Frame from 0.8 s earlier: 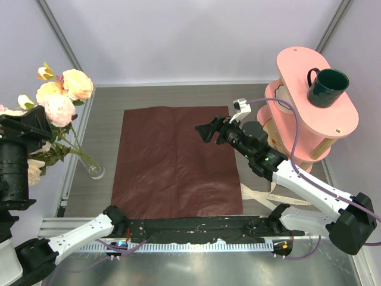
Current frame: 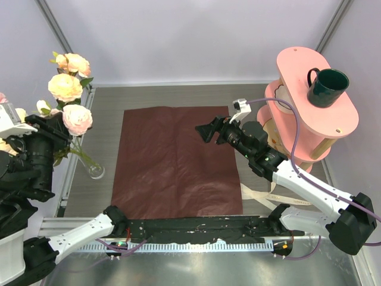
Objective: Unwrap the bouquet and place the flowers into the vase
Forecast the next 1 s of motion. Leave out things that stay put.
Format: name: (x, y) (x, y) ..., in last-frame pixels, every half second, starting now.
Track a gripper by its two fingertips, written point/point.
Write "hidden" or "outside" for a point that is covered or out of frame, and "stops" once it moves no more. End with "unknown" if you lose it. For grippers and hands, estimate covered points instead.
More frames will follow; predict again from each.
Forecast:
left gripper: (63, 113)/(56, 116) (59, 109)/(44, 113) (54, 105)/(34, 109)

